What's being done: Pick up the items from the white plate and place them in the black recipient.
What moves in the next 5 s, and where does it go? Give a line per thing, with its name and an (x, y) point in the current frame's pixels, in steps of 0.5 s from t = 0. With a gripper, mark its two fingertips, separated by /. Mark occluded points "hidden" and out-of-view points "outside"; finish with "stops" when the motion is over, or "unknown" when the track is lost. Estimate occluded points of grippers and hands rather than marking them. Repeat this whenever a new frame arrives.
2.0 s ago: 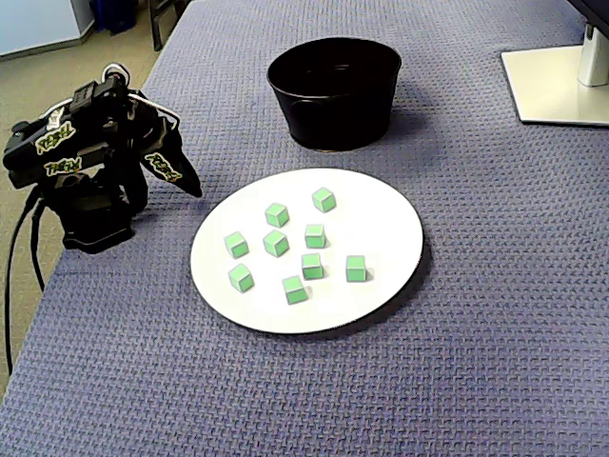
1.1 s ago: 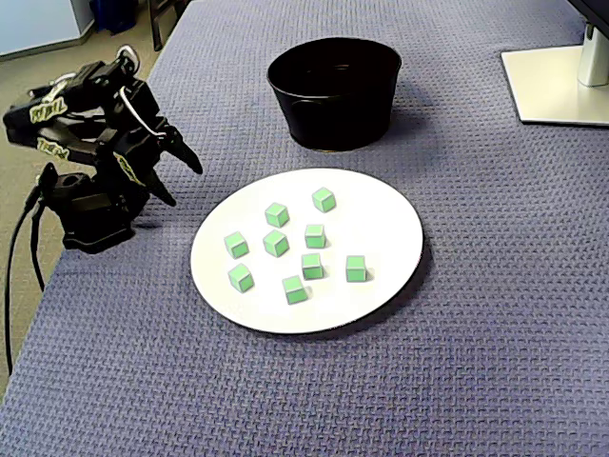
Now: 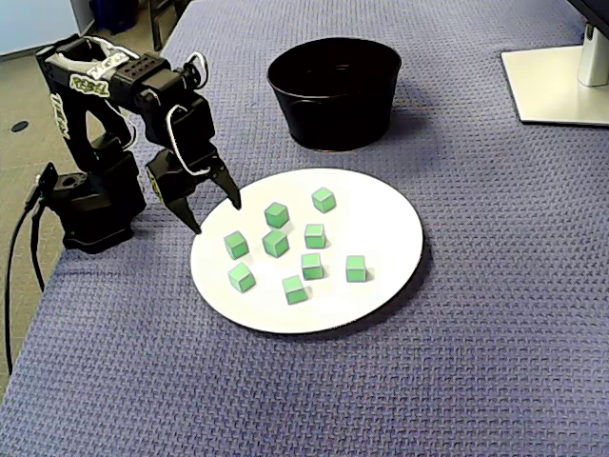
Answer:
green cube: (236, 245) (236, 245) (236, 245) (231, 243) (260, 139) (294, 111) (328, 84) hidden hidden hidden hidden
gripper: (198, 237)/(224, 227) (213, 252)/(238, 242) (223, 259)/(243, 251) (221, 254)/(225, 252) (251, 145)/(254, 143) (314, 41)/(315, 38) (338, 76)/(340, 74) (325, 81)/(340, 55) (274, 107)/(301, 83) (259, 196)/(286, 176) (265, 222)/(290, 201)

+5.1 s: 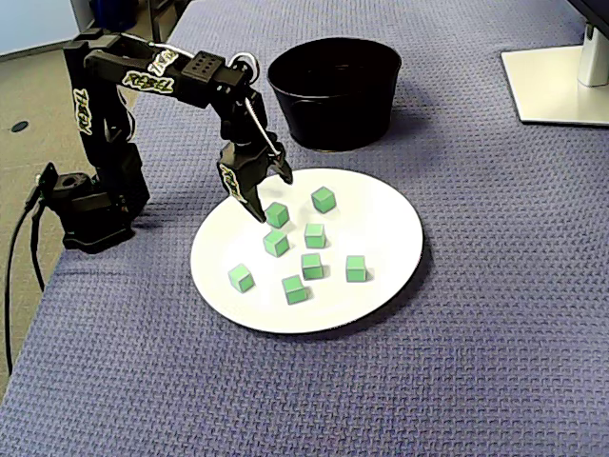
green cube: (276, 214) (288, 142) (300, 70) (309, 12) hidden hidden hidden hidden hidden hidden hidden
green cube: (324, 199) (324, 199) (324, 199) (324, 199) (324, 199) (324, 199) (324, 199) (324, 199) (318, 202) (313, 206) (323, 152)
gripper: (267, 226)/(292, 205) (270, 235)/(283, 224) (279, 201)/(282, 199) (323, 5)/(325, 2) (336, 79)/(339, 75) (336, 40)/outside (325, 140)/(369, 111) (308, 198)/(353, 180) (308, 220)/(343, 206) (312, 219)/(315, 217) (338, 26)/(340, 23)

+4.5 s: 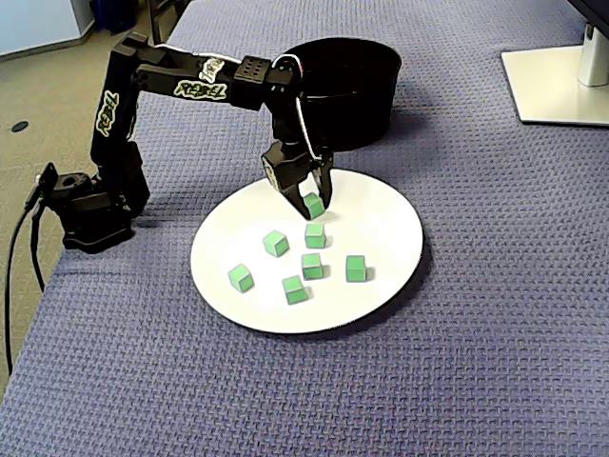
green cube: (313, 206) (323, 152) (333, 99) (331, 82) (322, 91) (312, 99) stops
green cube: (276, 243) (276, 243) (276, 243) (276, 243) (276, 243) (276, 243) (276, 243) (275, 243) (271, 227) (274, 175) (308, 22)
gripper: (312, 219)/(315, 217) (338, 26)/(340, 23) (342, 70)/(343, 68) (324, 67)/(357, 36) (278, 129)/(309, 138) (235, 197)/(258, 231) (248, 230)/(272, 267) (252, 234)/(265, 253) (257, 236)/(259, 238) (261, 196)/(263, 198) outside

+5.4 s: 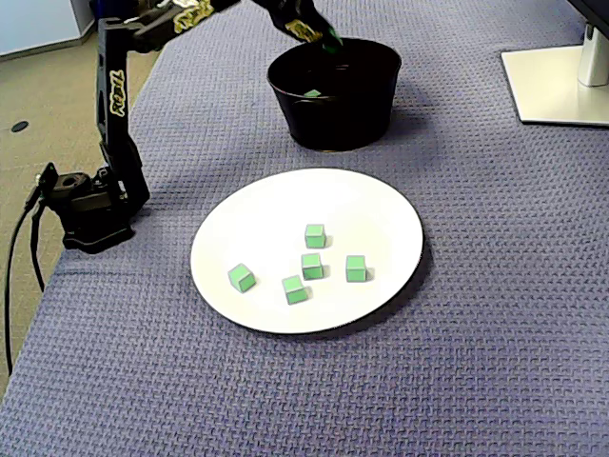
green cube: (241, 278) (241, 278) (241, 278) (241, 278) (241, 278) (242, 280) (255, 242) (285, 142) (315, 42) (320, 54) (355, 93)
gripper: (343, 40)/(342, 38) (333, 56)/(328, 40) (269, 83)/(265, 74) (263, 220)/(257, 203) (253, 286)/(248, 264) (257, 304)/(253, 286) (258, 302)/(258, 299) (319, 145)/(321, 143) outside (316, 62)/(318, 60) (327, 28)/outside

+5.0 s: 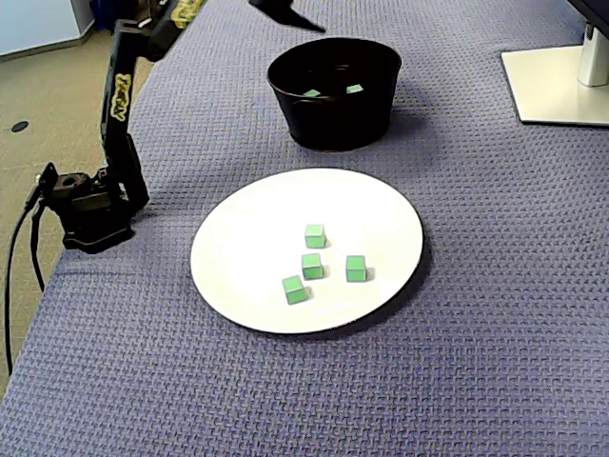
green cube: (315, 236) (315, 236) (315, 236) (315, 236) (310, 237) (305, 237) hidden hidden (315, 67) (340, 88) (346, 93)
gripper: (327, 28)/outside (320, 129)/(359, 116) (279, 208)/(331, 219) (276, 231)/(329, 239) (285, 242)/(321, 246) (291, 244)/(295, 244) (331, 161)/(335, 159) outside (319, 72)/(320, 69) (322, 42)/(343, 7) (272, 209)/(318, 197)

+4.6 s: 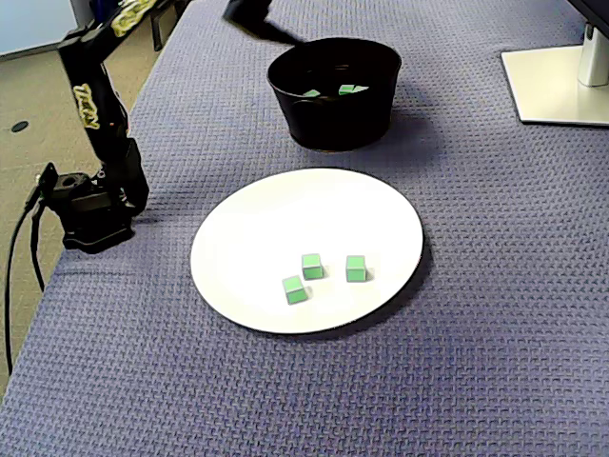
green cube: (312, 266) (312, 266) (312, 266) (312, 266) (308, 267) (289, 269) hidden hidden (314, 42) (336, 100) (336, 100)
gripper: (314, 51)/(343, 12) (270, 236)/(316, 231) (270, 263)/(310, 265) (278, 270)/(316, 272) (282, 273)/(305, 274) (281, 277)/(284, 278) (290, 202)/(294, 201) outside (311, 67)/(313, 65) (308, 59)/(330, 31) (243, 221)/(286, 200)

